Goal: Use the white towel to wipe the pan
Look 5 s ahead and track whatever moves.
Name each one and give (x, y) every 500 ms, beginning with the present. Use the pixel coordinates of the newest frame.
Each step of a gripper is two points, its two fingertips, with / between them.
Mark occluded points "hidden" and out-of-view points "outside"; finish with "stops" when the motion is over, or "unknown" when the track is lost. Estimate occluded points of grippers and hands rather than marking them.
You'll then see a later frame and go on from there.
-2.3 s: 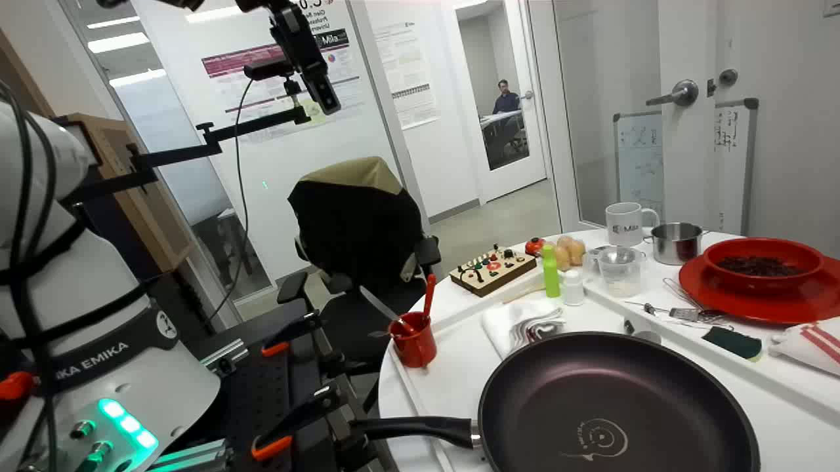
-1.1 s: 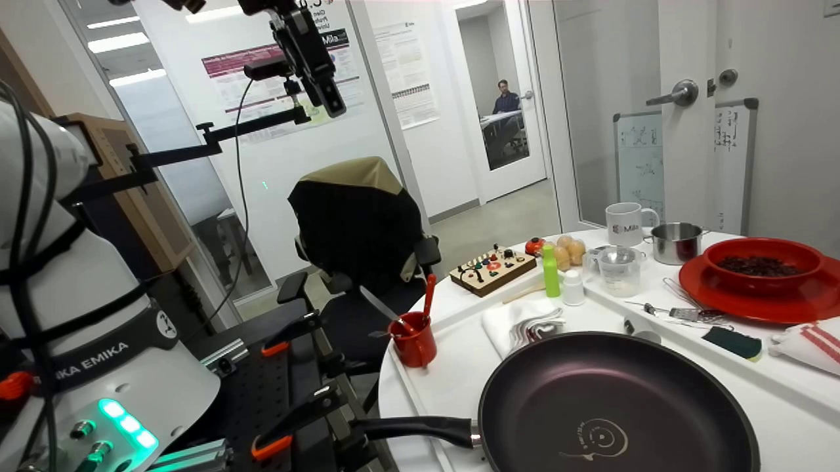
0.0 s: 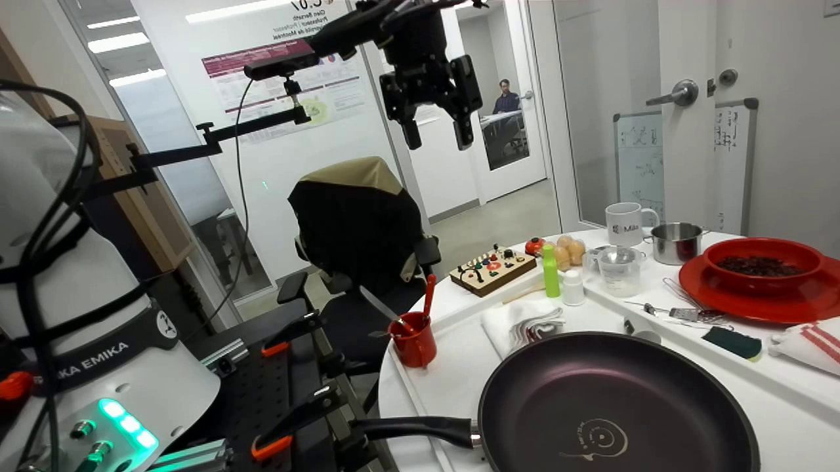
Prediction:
gripper: (468, 149)/(421, 150) (480, 156)/(433, 156) (491, 162)/(438, 166) (508, 169)/(457, 179) (534, 208)/(483, 218) (535, 219)/(485, 227) (525, 242)/(476, 250) (529, 266)/(485, 278) (537, 281)/(497, 297) (550, 295)/(509, 309) (550, 296)/(509, 309)

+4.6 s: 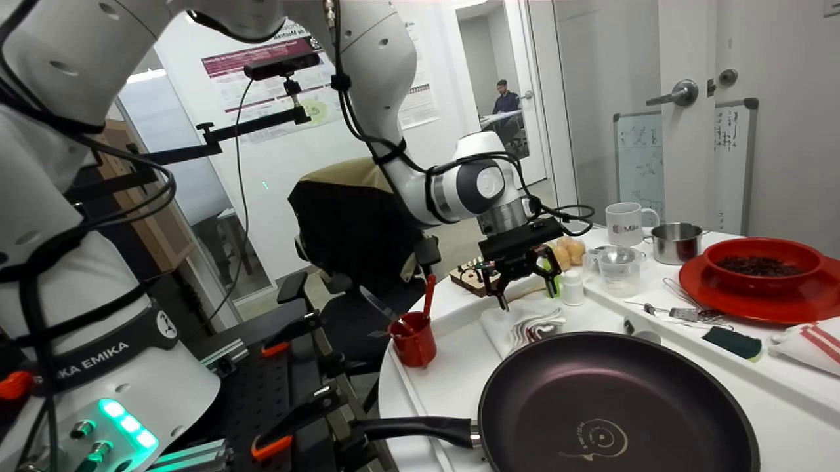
white towel: (524, 326) (524, 326) (524, 326) (524, 326) (524, 327) (522, 326) (520, 306) (529, 291) (547, 290) (582, 313) (595, 353)
gripper: (551, 296)/(510, 309) (548, 297)/(507, 310) (543, 303)/(502, 315) (543, 320)/(504, 331) (537, 326)/(520, 331) (534, 324)/(527, 326) (525, 296)/(518, 297) (533, 269)/(526, 271) (554, 271)/(546, 273) (588, 304)/(578, 304) (598, 344)/(588, 343)

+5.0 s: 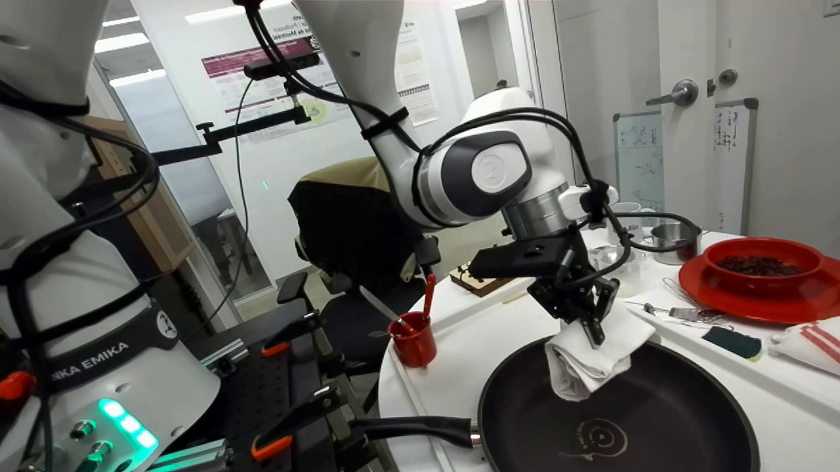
white towel: (595, 353) (609, 364) (624, 375) (634, 383) (638, 390) (639, 397) (640, 404) (623, 391) (590, 396) (561, 407) (567, 430)
gripper: (598, 344)/(588, 343) (621, 366)/(611, 364) (625, 371)/(615, 368) (622, 366)/(612, 364) (659, 409)/(648, 405) (654, 409)/(644, 405) (638, 396)/(629, 393) (617, 386)/(609, 384) (584, 389)/(576, 388) (557, 399)/(549, 398) (563, 428)/(553, 426)

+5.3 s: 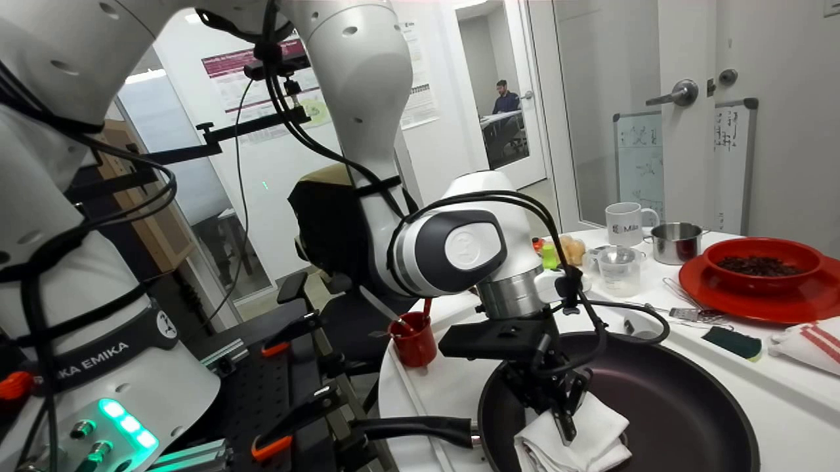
white towel: (571, 442) (595, 459) (624, 471) (647, 471) (672, 464) (688, 443) (680, 424) (666, 405) (646, 391) (625, 383) (602, 385)
gripper: (568, 439)/(558, 437) (593, 458)/(582, 455) outside outside (668, 465)/(656, 460) (685, 441)/(673, 437) (677, 423)/(666, 420) (666, 399)/(655, 397) (644, 385)/(634, 384) (619, 377)/(610, 376) (594, 376)/(585, 375)

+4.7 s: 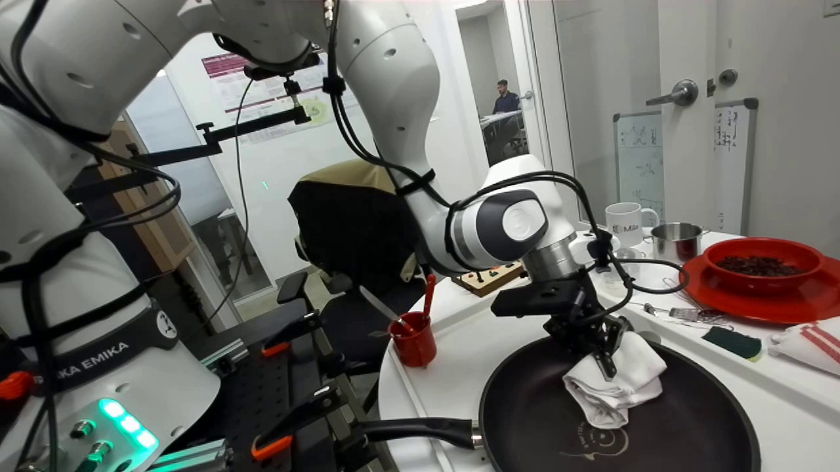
white towel: (616, 380) (590, 389) (565, 397) (567, 423) (584, 449) (615, 465) (644, 470) (670, 471) (685, 467) (648, 451) (601, 427)
gripper: (609, 376)/(600, 375) (576, 375)/(567, 374) (557, 388)/(549, 388) (561, 419)/(552, 418) (578, 449)/(568, 447) (611, 466)/(600, 463) outside outside (684, 470)/(671, 466) (649, 459)/(638, 456) (597, 428)/(587, 427)

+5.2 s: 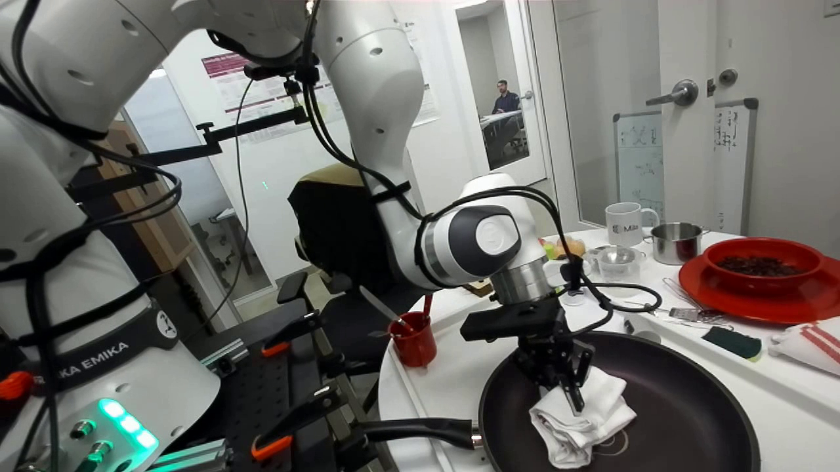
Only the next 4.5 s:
white towel: (581, 416) (551, 401) (546, 414) (567, 439) (589, 462) (618, 471) (651, 471) (677, 460) (672, 429) (656, 405)
gripper: (577, 411)/(568, 411) (547, 395)/(539, 395) (544, 408)/(535, 408) (556, 439)/(546, 439) (588, 463)/(577, 461) outside outside (677, 466)/(664, 462) (668, 425)/(657, 422) (652, 405)/(642, 403)

